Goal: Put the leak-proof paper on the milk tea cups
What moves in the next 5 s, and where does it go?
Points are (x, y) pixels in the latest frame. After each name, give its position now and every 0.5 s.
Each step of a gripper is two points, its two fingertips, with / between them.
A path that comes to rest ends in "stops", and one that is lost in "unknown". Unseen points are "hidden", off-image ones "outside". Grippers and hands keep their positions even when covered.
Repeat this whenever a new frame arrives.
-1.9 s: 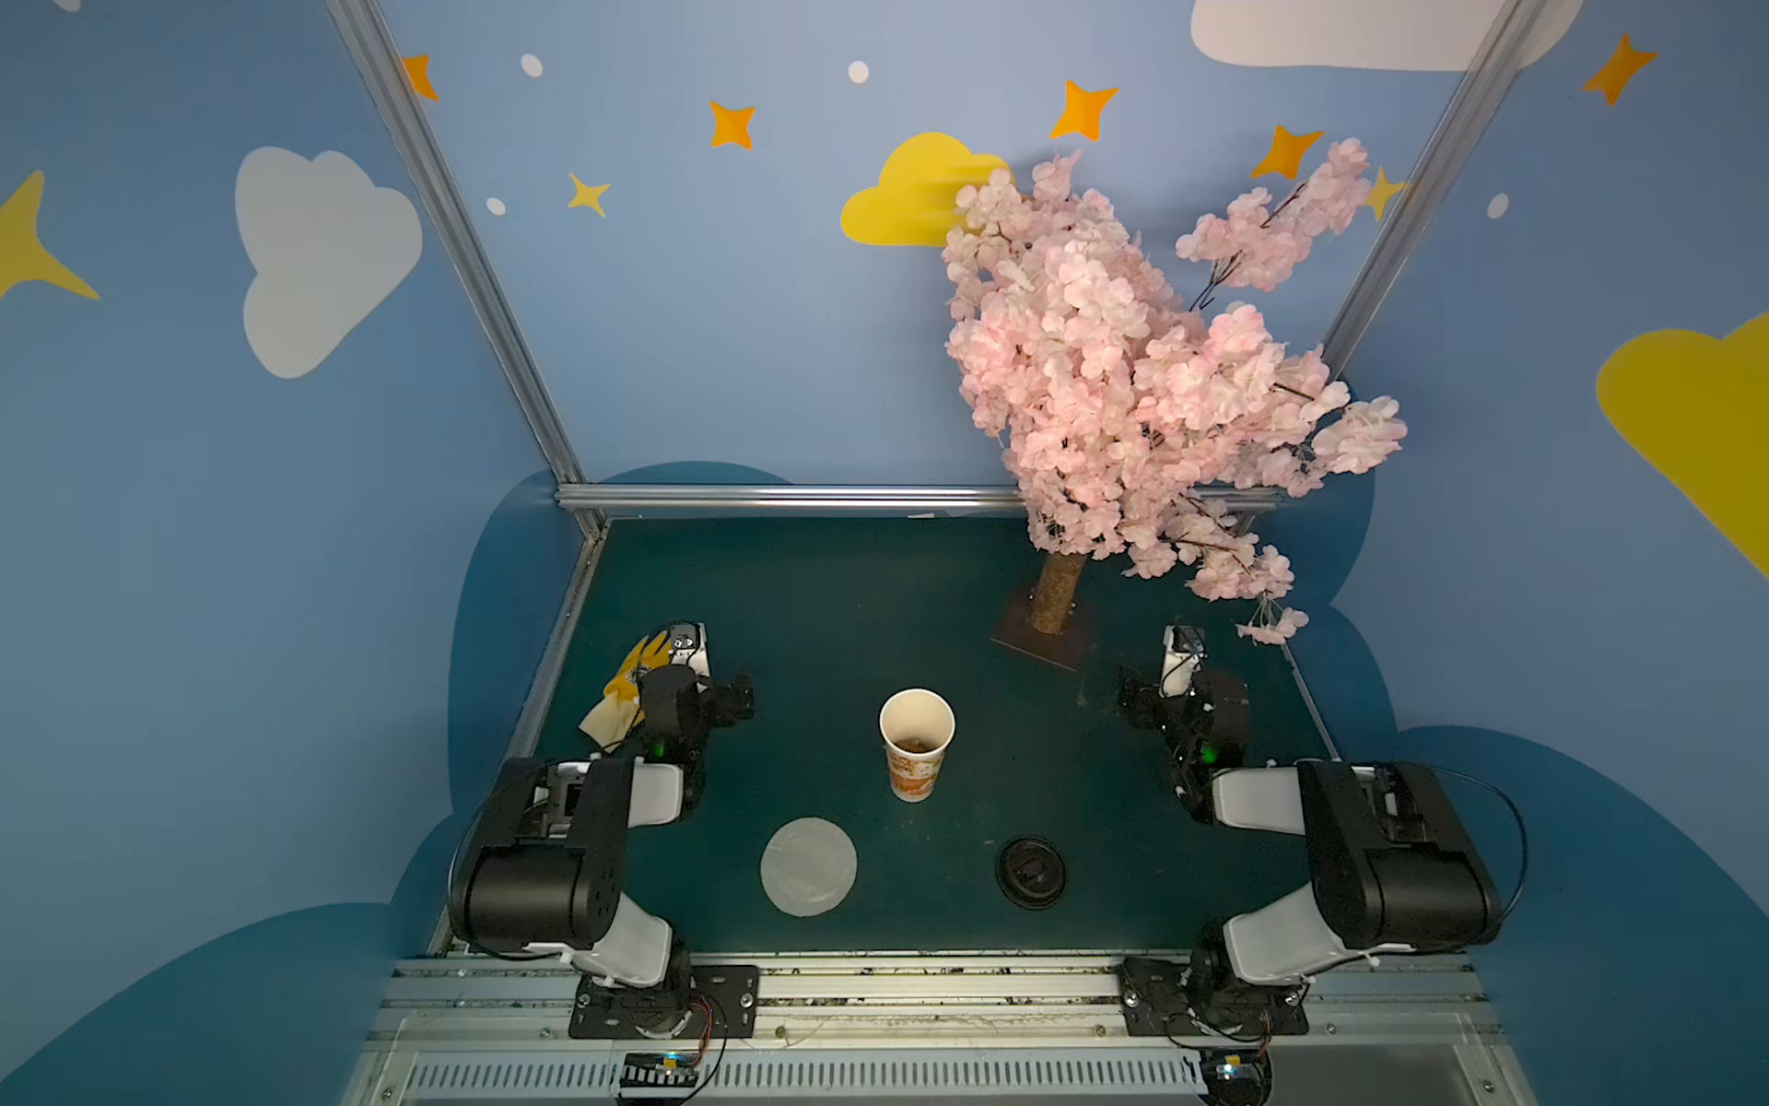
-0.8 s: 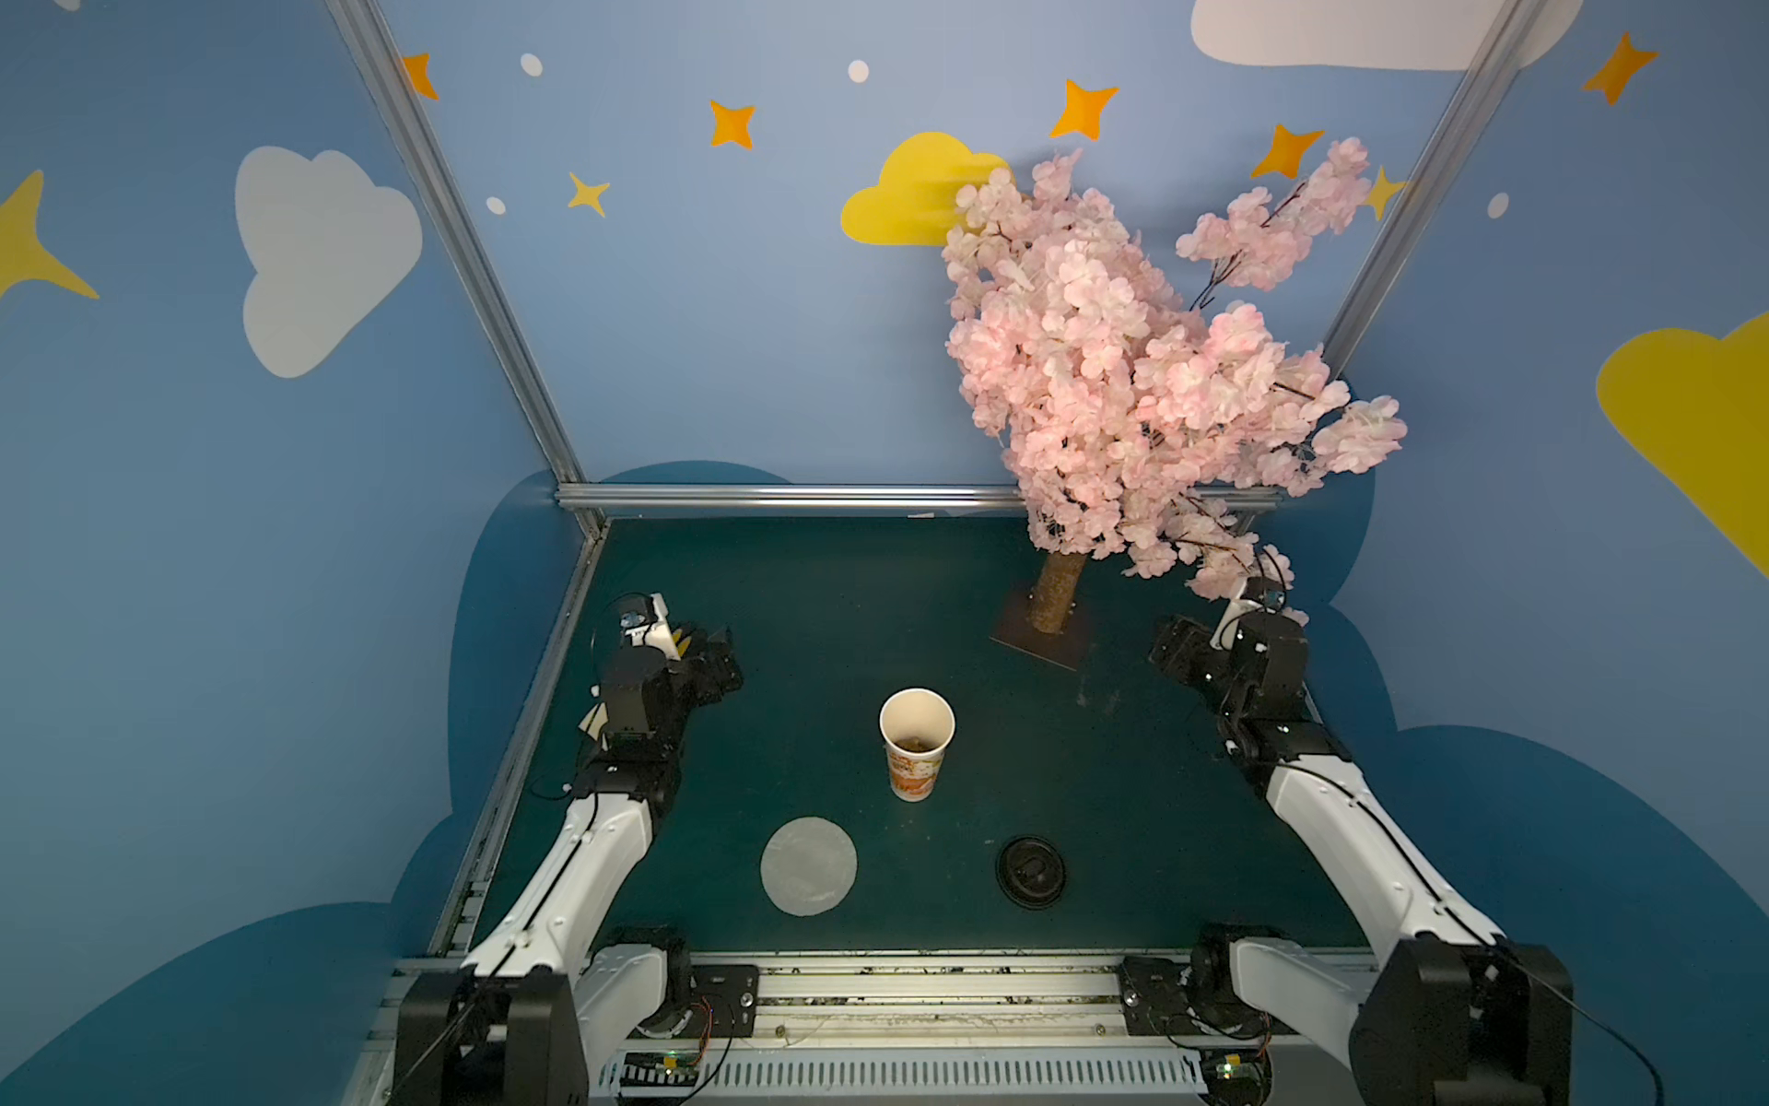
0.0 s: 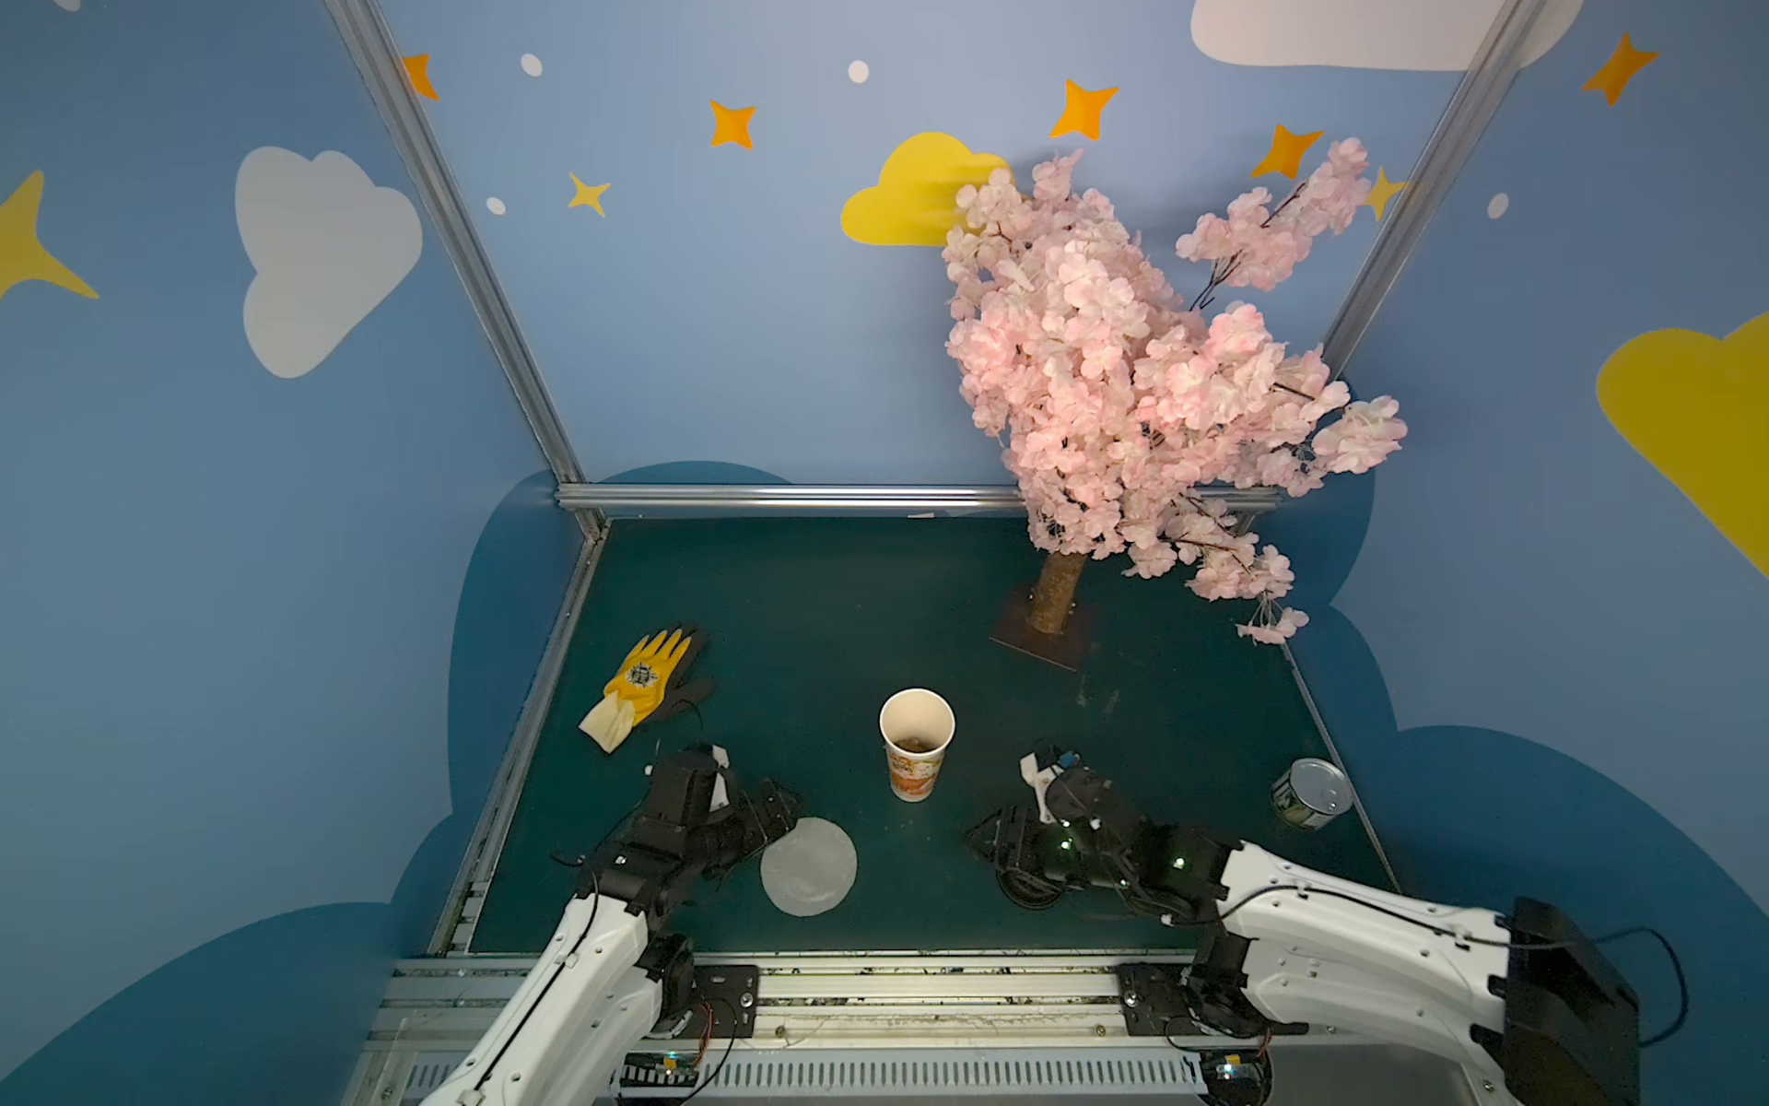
round translucent leak-proof paper: (807, 865) (835, 868) (868, 865) (876, 854) (876, 863) (876, 863) (912, 860) (1027, 763) (951, 705) (911, 699) (914, 712)
left gripper: (777, 788)/(796, 816) (815, 827)/(832, 846) (843, 849)/(860, 871) (854, 846)/(871, 865) (852, 846)/(868, 865) (854, 843)/(871, 863) (826, 788)/(843, 816) (810, 724)/(827, 760) (815, 683)/(833, 716) (829, 676)/(848, 704) (850, 679)/(865, 701)
right gripper: (984, 818)/(967, 841) (929, 827)/(912, 843) (923, 829)/(907, 849) (907, 827)/(893, 841) (912, 836)/(902, 847) (918, 846)/(912, 854) (948, 843)/(945, 849) (1061, 760)/(1058, 768) (988, 695)/(985, 701) (950, 685)/(947, 691) (955, 700)/(952, 706)

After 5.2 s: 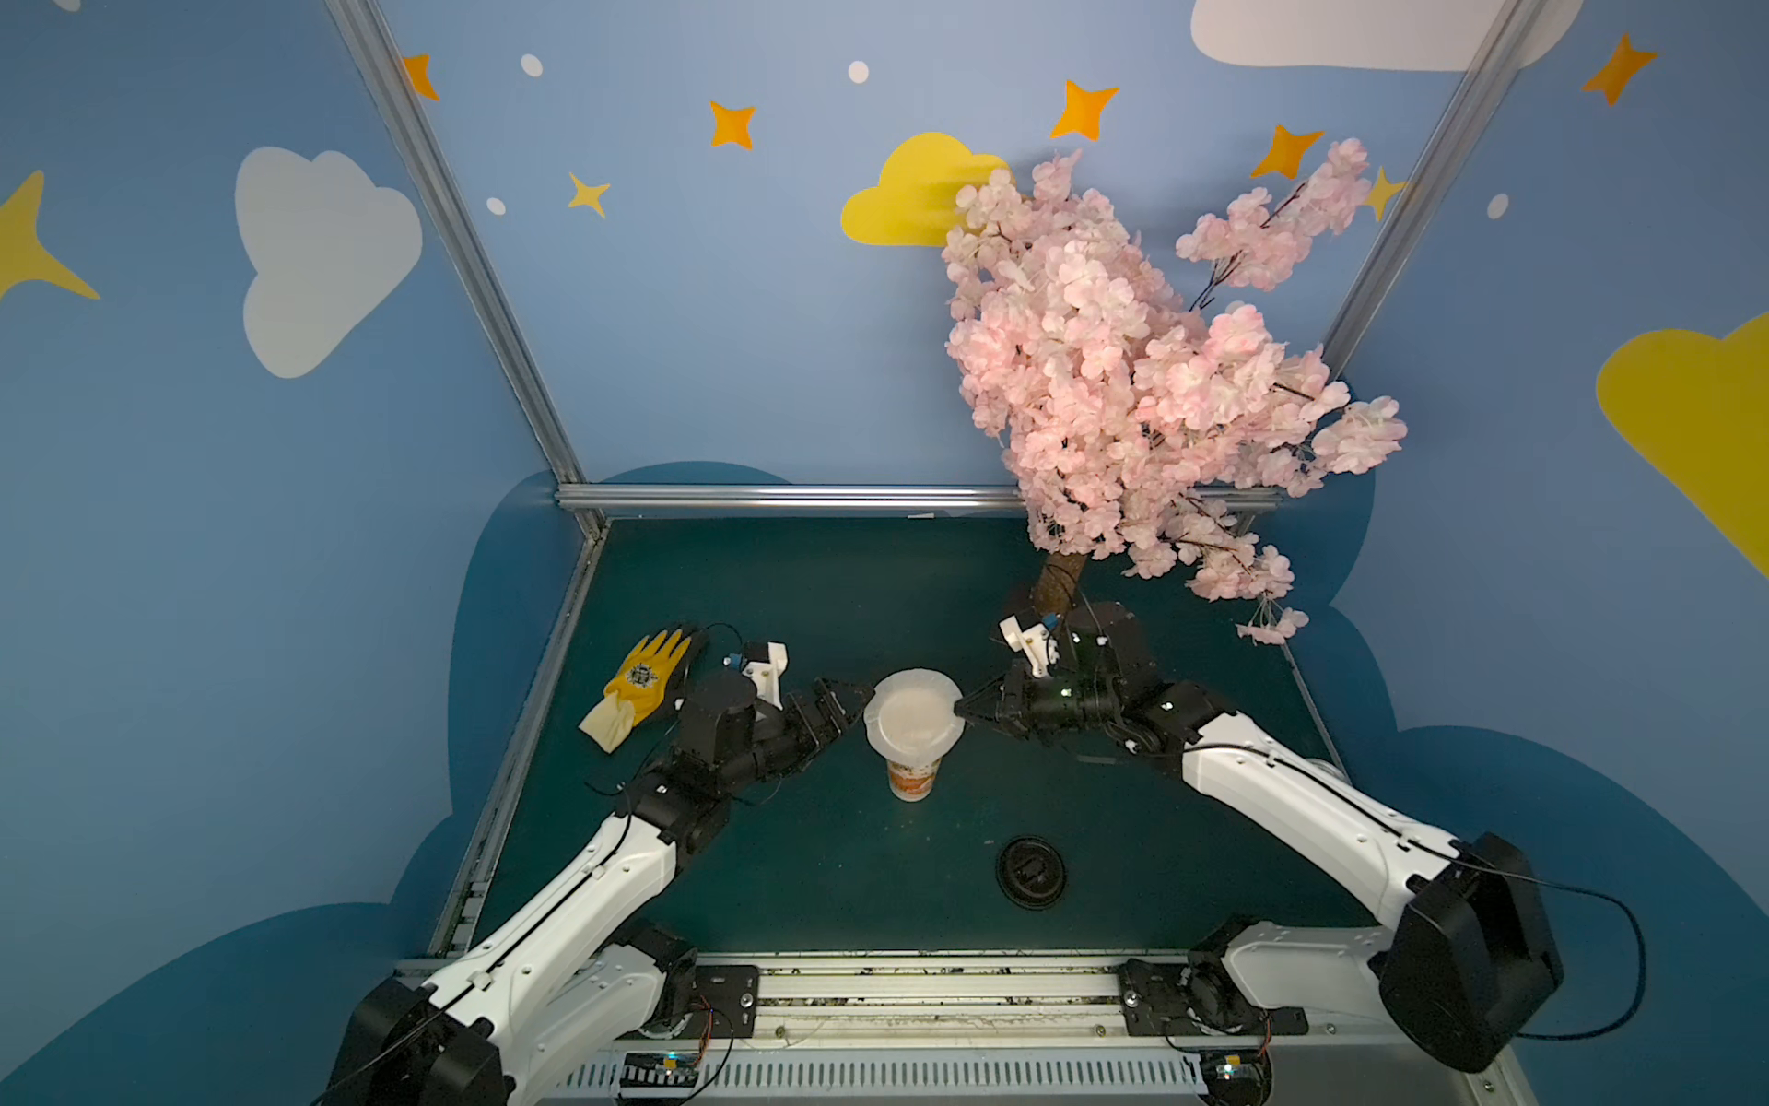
left gripper: (857, 680)/(871, 700) (866, 683)/(880, 699) (861, 681)/(876, 698) (826, 675)/(848, 704) (799, 678)/(821, 711) (799, 680)/(821, 713) stops
right gripper: (956, 705)/(954, 711) (963, 705)/(961, 716) (982, 706)/(983, 731) (1038, 743)/(1037, 781) (1032, 841)/(1040, 890) (1017, 844)/(1025, 894) (1014, 846)/(1021, 896) (1009, 846)/(1017, 894) (1007, 847)/(1015, 894) (1011, 849)/(1019, 895) (1029, 849)/(1035, 893)

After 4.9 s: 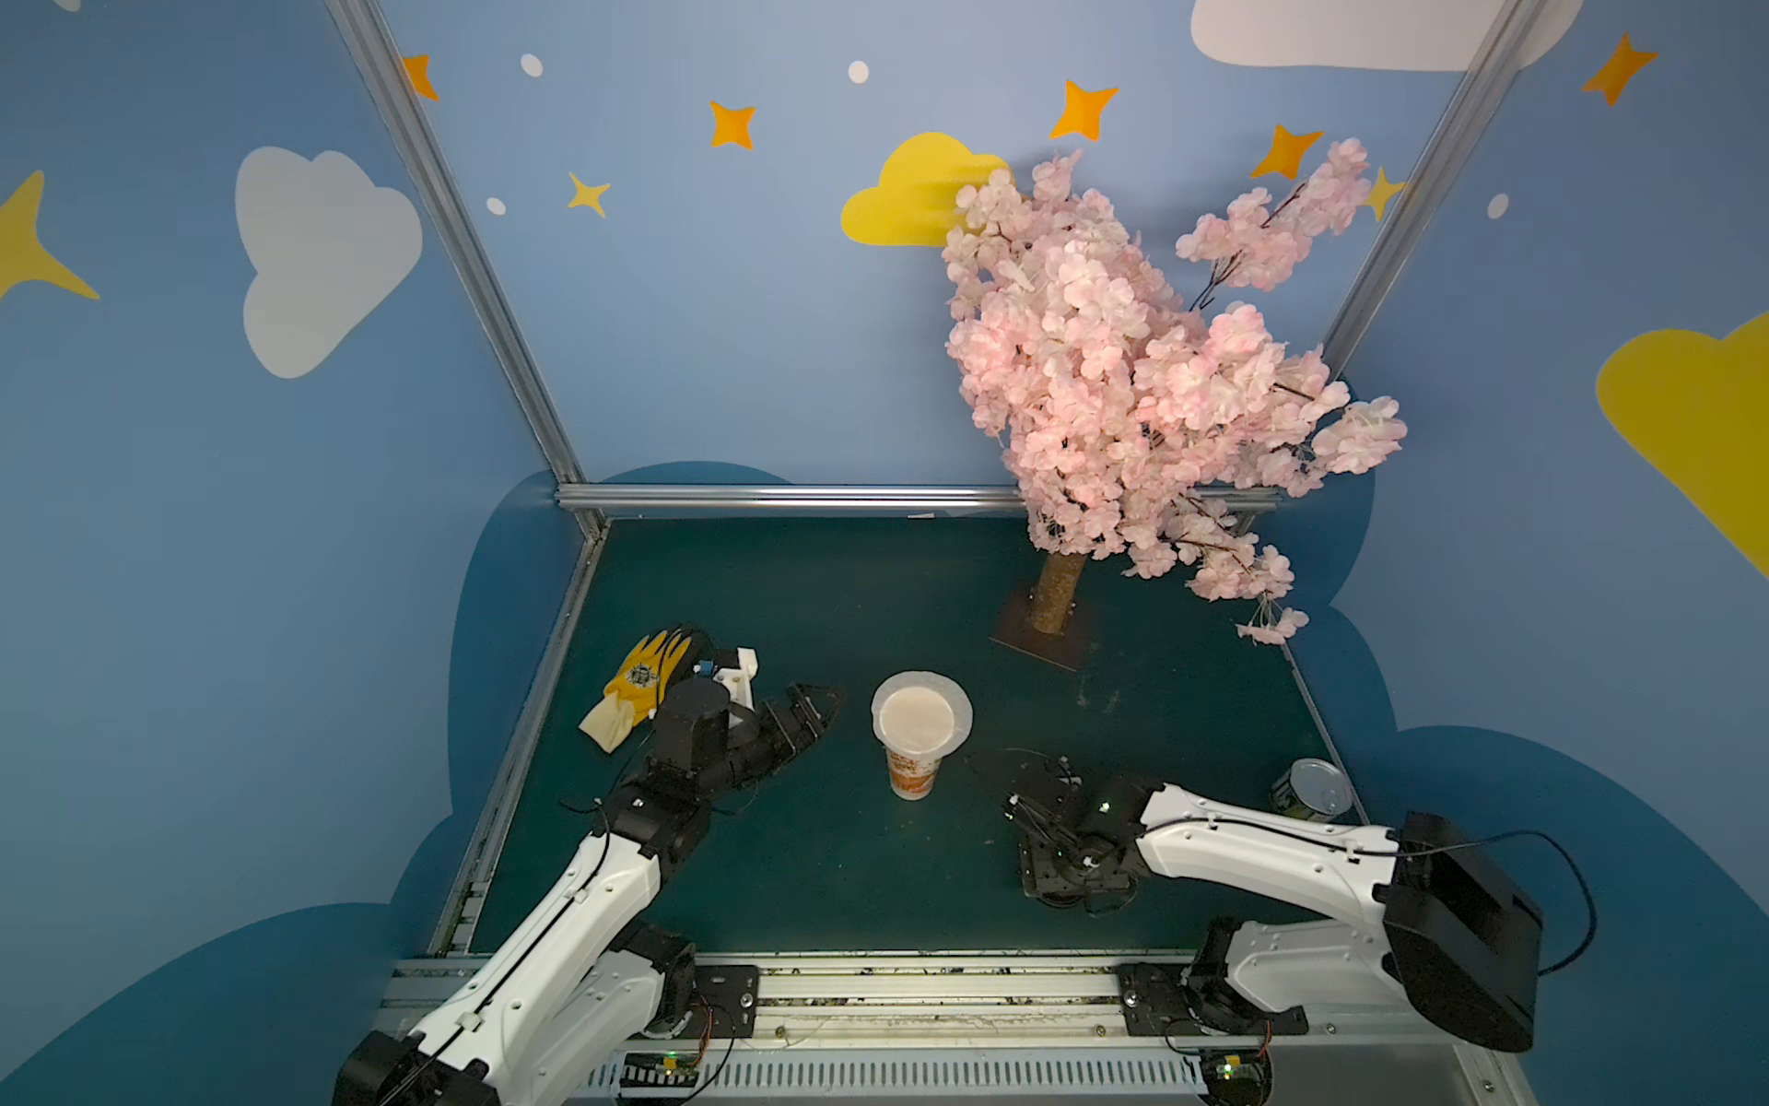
black plastic cup lid: (1056, 871) (1064, 871) (1067, 864) (1068, 762) (959, 674) (927, 700) (920, 714) stops
left gripper: (813, 683)/(832, 716) (813, 683)/(832, 716) (816, 683)/(836, 713) (826, 684)/(846, 711) (823, 691)/(843, 719) (818, 694)/(837, 722) (818, 694)/(837, 722) (818, 694)/(837, 722) (819, 694)/(838, 722) (825, 696)/(842, 728) (864, 704)/(848, 739)
right gripper: (1028, 849)/(1034, 893) (1036, 849)/(1042, 896) (1041, 842)/(1046, 889) (1051, 735)/(1058, 793) (945, 652)/(968, 704) (913, 680)/(936, 724) (906, 694)/(931, 736) stops

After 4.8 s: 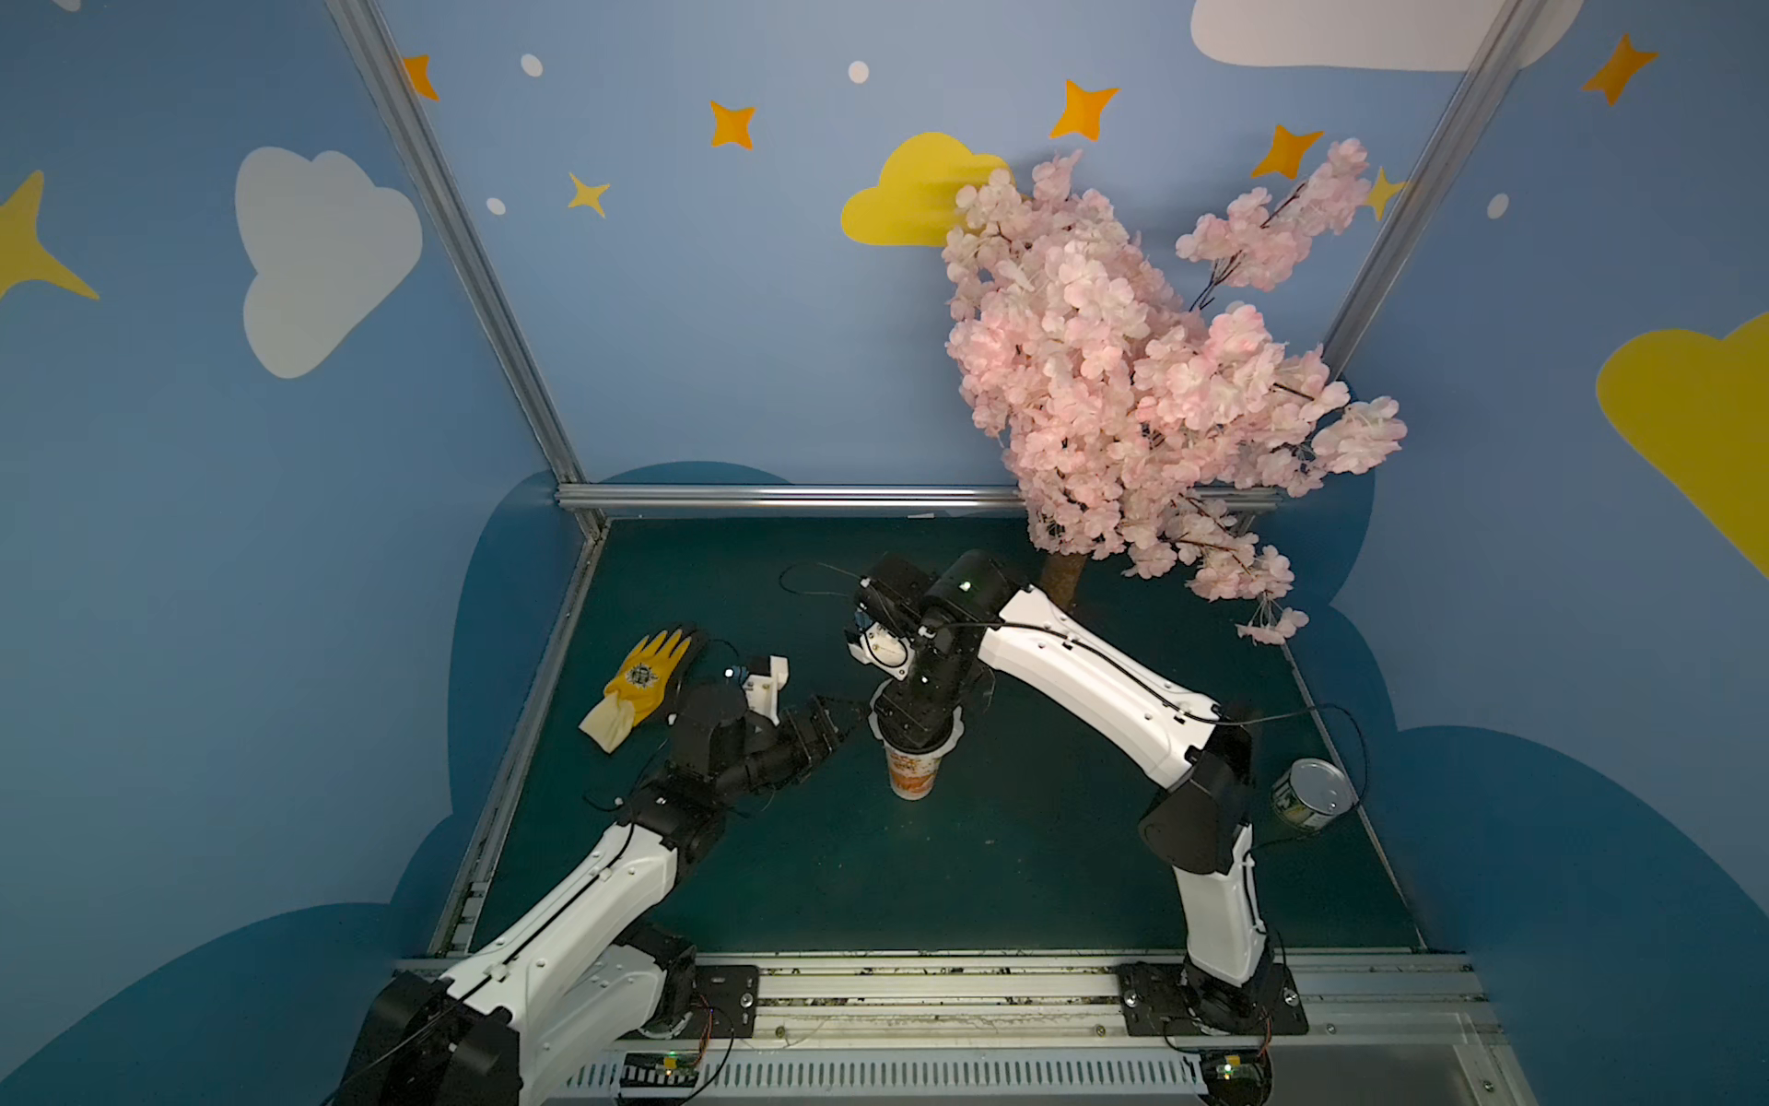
left gripper: (857, 702)/(846, 735) (875, 706)/(852, 743) (882, 709)/(854, 748) (878, 712)/(858, 749) (876, 695)/(865, 735) (889, 691)/(879, 735) stops
right gripper: (898, 697)/(923, 738) (898, 699)/(923, 740) (898, 700)/(923, 741) (898, 700)/(923, 741) (898, 700)/(923, 741) (898, 700)/(923, 741) (900, 695)/(930, 739) (958, 698)/(970, 738) (965, 703)/(970, 740) (946, 707)/(953, 743) (941, 706)/(948, 742)

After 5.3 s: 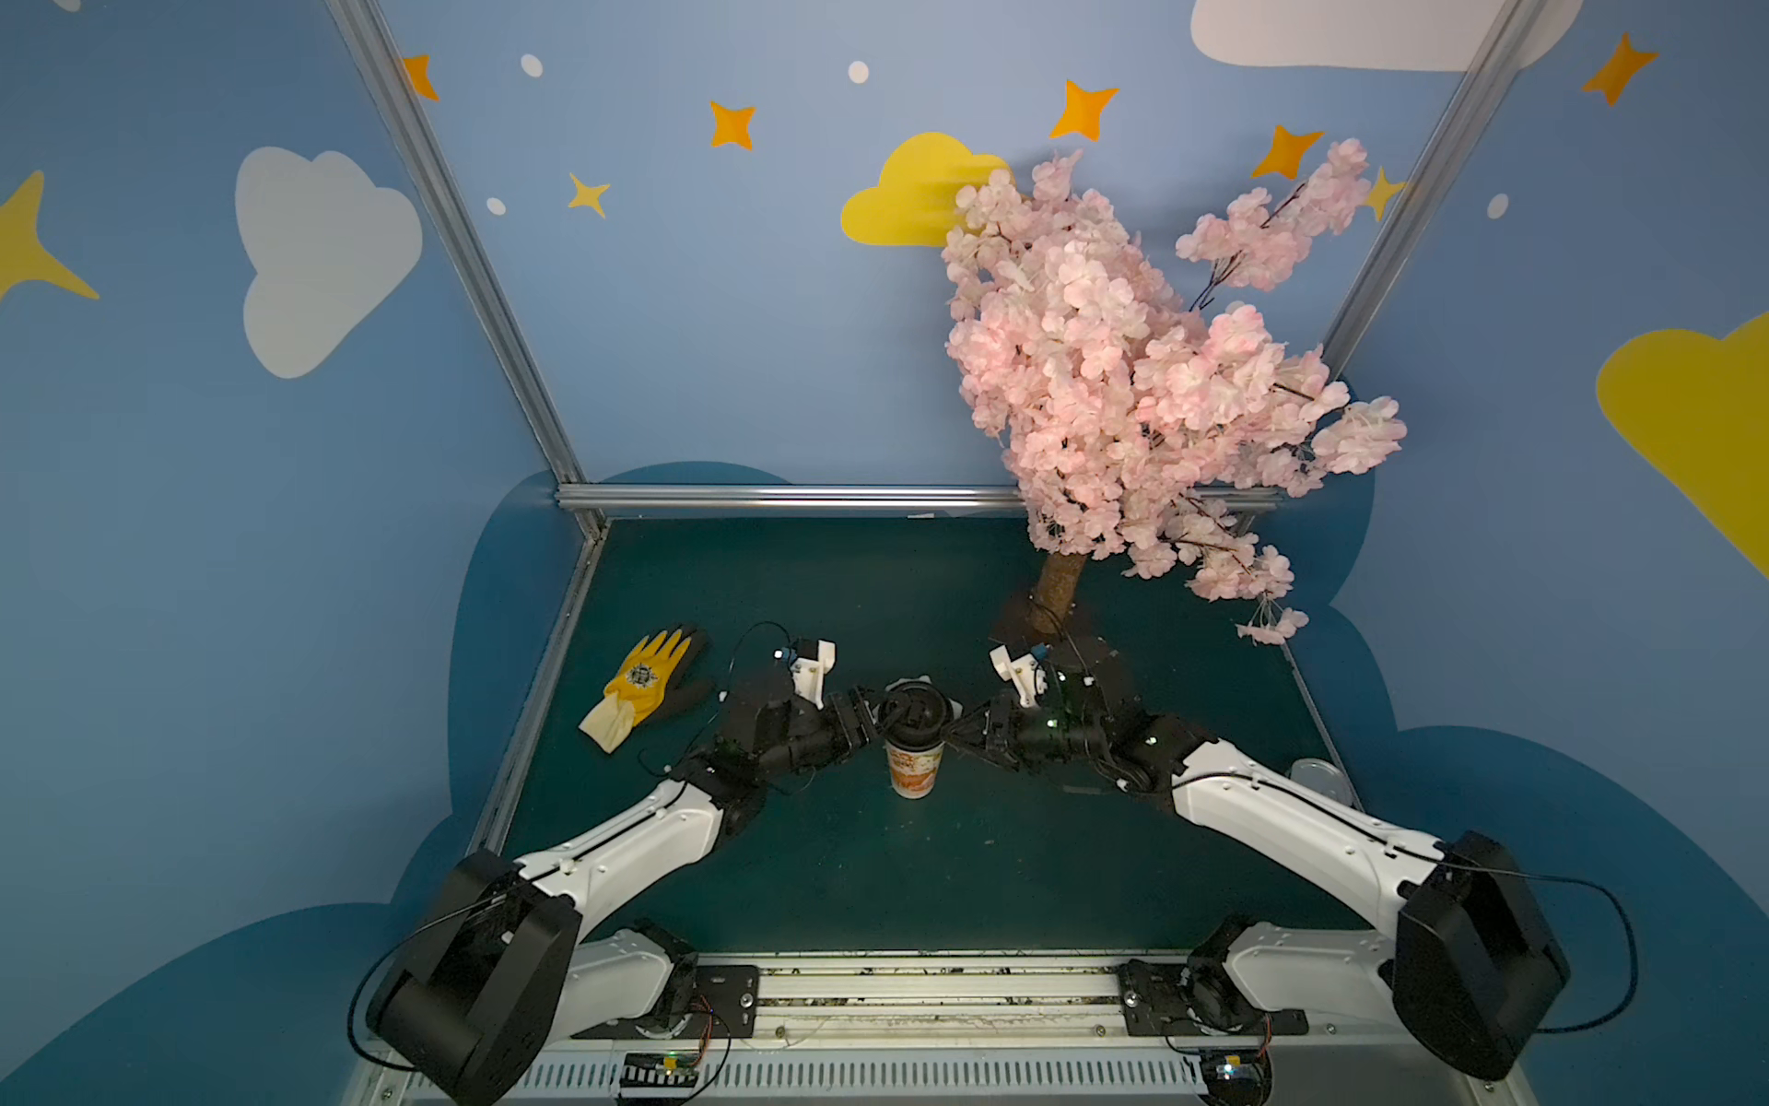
right gripper: (940, 705)/(945, 741) (945, 703)/(953, 741) (943, 683)/(961, 710) (935, 680)/(952, 703) (934, 676)/(950, 696) (944, 666)/(959, 685) (937, 687)/(954, 702) (925, 683)/(942, 700) (924, 683)/(941, 700) (937, 686)/(951, 704) (971, 700)/(975, 725)

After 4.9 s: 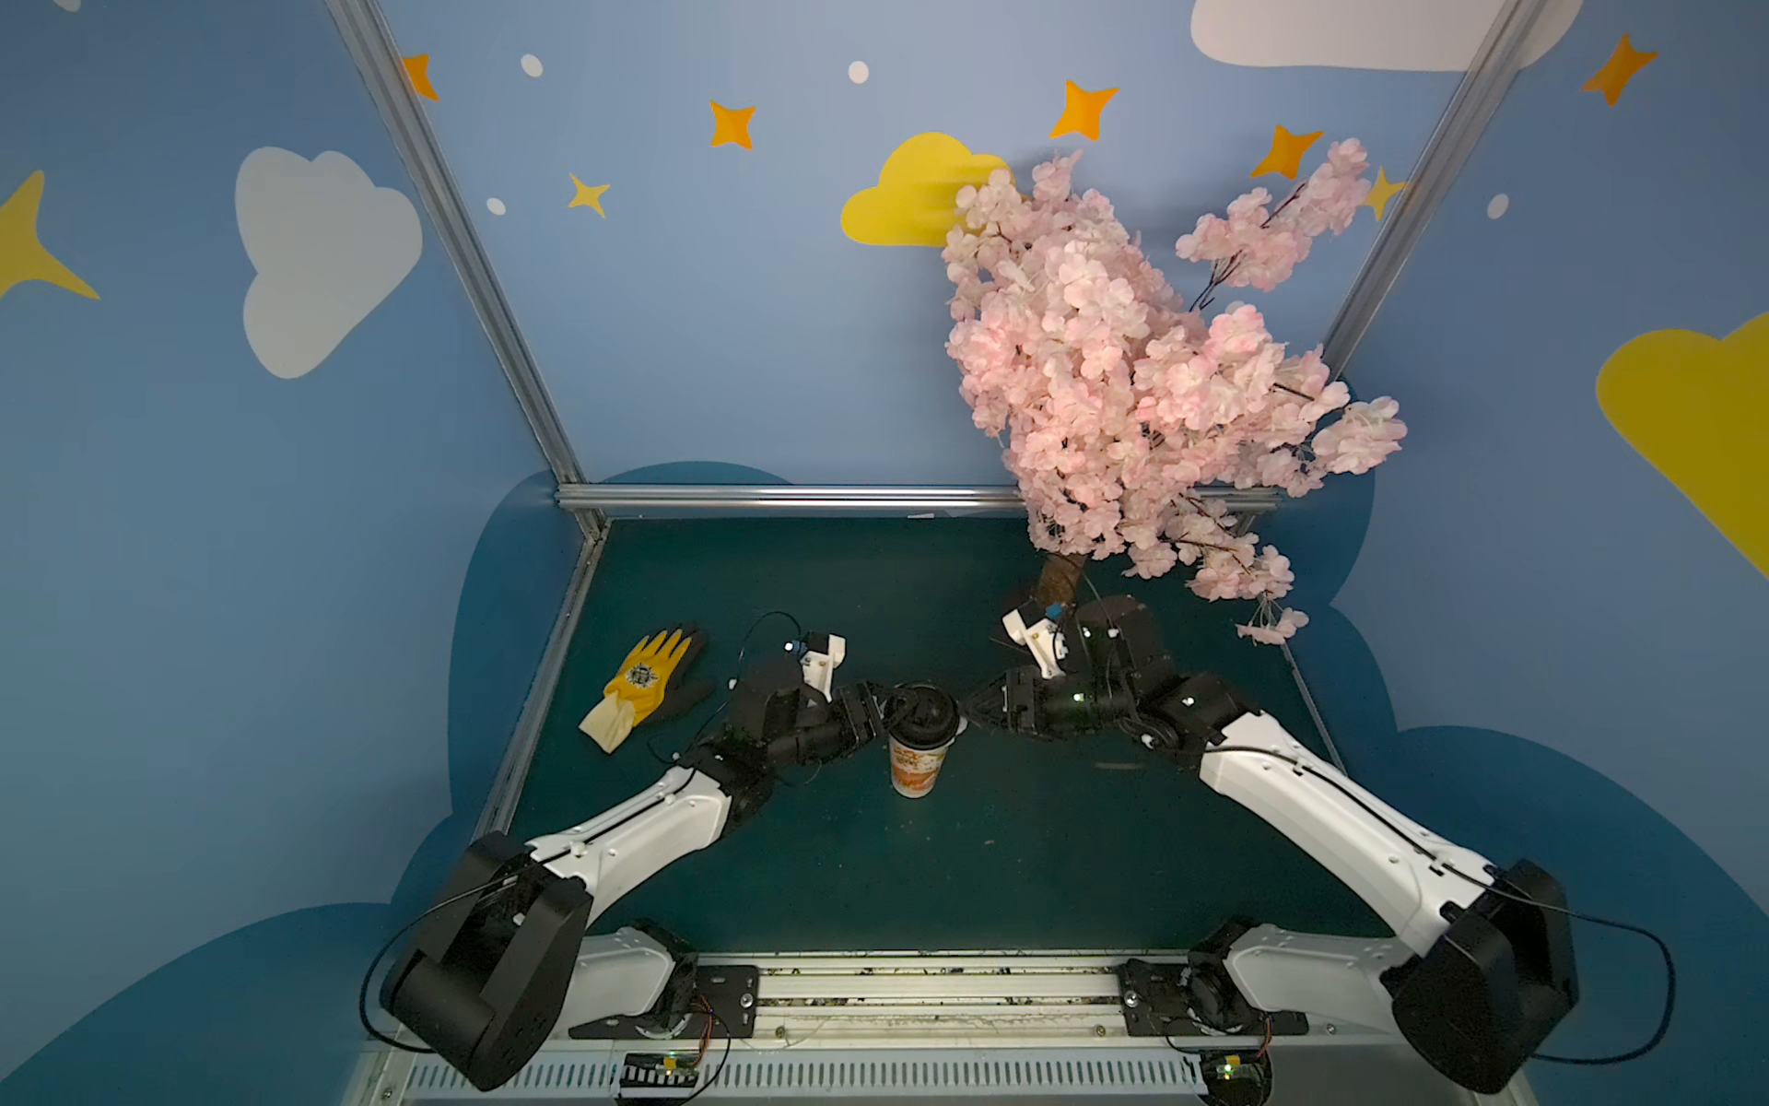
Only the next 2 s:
left gripper: (898, 686)/(887, 730) (900, 673)/(881, 713) (839, 653)/(833, 699) (743, 695)/(747, 730) (739, 688)/(742, 719)
right gripper: (967, 697)/(973, 722) (986, 711)/(985, 738) (1080, 675)/(1075, 709) (1128, 695)/(1123, 726) (1133, 688)/(1130, 718)

